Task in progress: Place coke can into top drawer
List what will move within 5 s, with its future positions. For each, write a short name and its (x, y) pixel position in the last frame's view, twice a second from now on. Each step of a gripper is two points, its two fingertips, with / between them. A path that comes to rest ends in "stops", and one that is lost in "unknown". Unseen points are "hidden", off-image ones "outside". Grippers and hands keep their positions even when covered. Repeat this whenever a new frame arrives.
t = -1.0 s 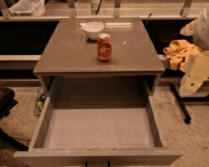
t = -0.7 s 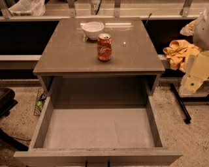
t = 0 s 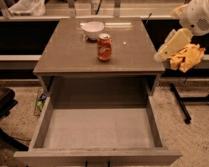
red coke can: (104, 47) (104, 47) (104, 47) (104, 47) (104, 47) (104, 47) (104, 47) (104, 47) (103, 46) (111, 60) (120, 74)
white gripper with yellow fingers: (157, 58)/(171, 13) (148, 52)/(164, 14) (138, 46)/(157, 15) (126, 43)/(146, 18) (108, 48)/(126, 25) (102, 50)/(118, 32) (96, 47)/(106, 36) (96, 45)/(102, 37) (95, 44)/(101, 37) (103, 59)/(110, 49) (111, 75)/(118, 62)

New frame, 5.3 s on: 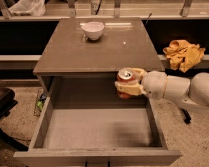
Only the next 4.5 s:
red coke can: (125, 83) (118, 94) (112, 97) (99, 103) (85, 109) (82, 111) (81, 112) (80, 112) (78, 113) (76, 114)
white gripper with yellow fingers: (116, 85)/(124, 70) (110, 96)/(115, 82) (104, 99)/(110, 85) (91, 105)/(96, 92) (77, 111)/(83, 98) (75, 115)/(79, 101) (74, 116)/(78, 102) (73, 116)/(78, 102) (72, 122)/(80, 99) (71, 127)/(82, 96)

